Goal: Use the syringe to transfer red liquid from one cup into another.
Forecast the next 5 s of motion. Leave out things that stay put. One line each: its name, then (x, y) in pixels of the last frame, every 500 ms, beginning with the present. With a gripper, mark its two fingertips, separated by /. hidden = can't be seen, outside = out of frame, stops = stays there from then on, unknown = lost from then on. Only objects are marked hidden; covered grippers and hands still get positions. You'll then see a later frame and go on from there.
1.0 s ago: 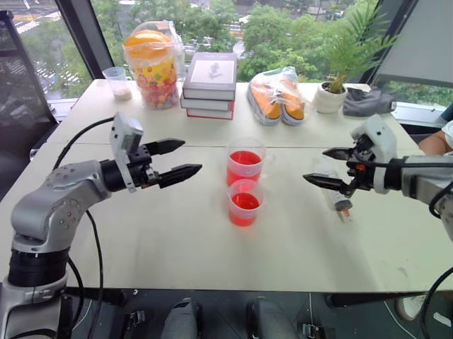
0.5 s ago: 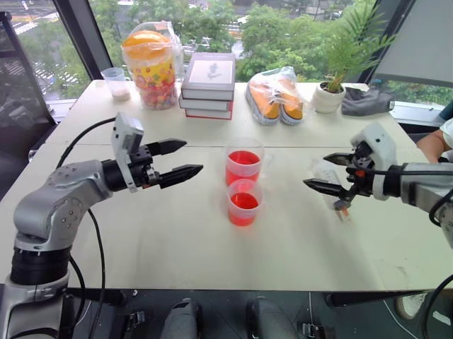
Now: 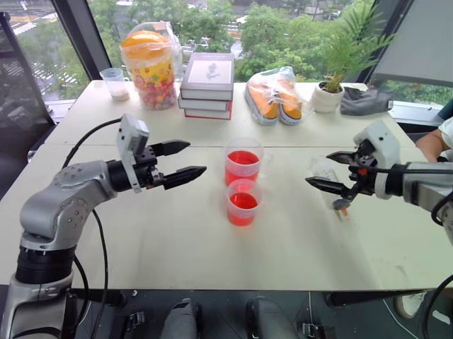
clear plastic syringe: (331, 186) (331, 186) (326, 148) (321, 111) (294, 79) (257, 123) (243, 137) (240, 136) (239, 135) (239, 133) (237, 132)
left gripper: (190, 144)/(207, 168) (193, 144)/(210, 168) (192, 140)/(209, 164) (191, 136)/(209, 160) (190, 128)/(209, 152) (199, 114)/(218, 138) (220, 95)/(237, 116) (233, 88)/(247, 105) (237, 91)/(247, 101) (242, 93)/(246, 97) (237, 81)/(243, 89)
right gripper: (326, 156)/(305, 179) (337, 148)/(314, 165) (330, 121)/(309, 134) (324, 93)/(305, 102) (299, 63)/(280, 67) (263, 112)/(244, 115) (251, 127)/(231, 132) (247, 128)/(227, 135) (247, 127)/(227, 134) stops

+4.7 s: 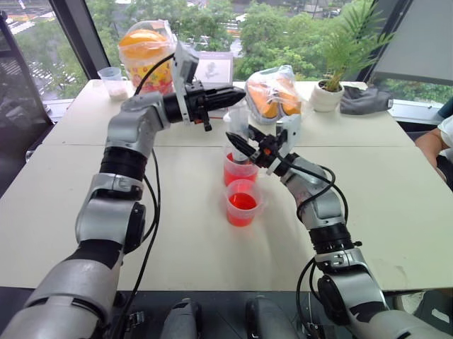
clear plastic syringe: (239, 132) (235, 132) (236, 135) (243, 143) (247, 153) (244, 153) (242, 153) (240, 154) (245, 151) (280, 128) (311, 138)
left gripper: (243, 90)/(246, 94) (233, 75)/(241, 85) (225, 71)/(236, 85) (219, 82)/(233, 100) (218, 93)/(233, 113) (229, 99)/(239, 113) (239, 105)/(245, 113) (245, 110)/(248, 115) (225, 107)/(235, 122) (201, 127)/(217, 148) (195, 146)/(212, 168)
right gripper: (246, 125)/(226, 132) (243, 127)/(223, 136) (243, 131)/(224, 142) (250, 140)/(230, 150) (253, 150)/(233, 161) (251, 149)/(230, 160) (248, 147)/(227, 159) (246, 145)/(224, 157) (251, 140)/(229, 151) (284, 117)/(267, 123) (310, 124)/(296, 128)

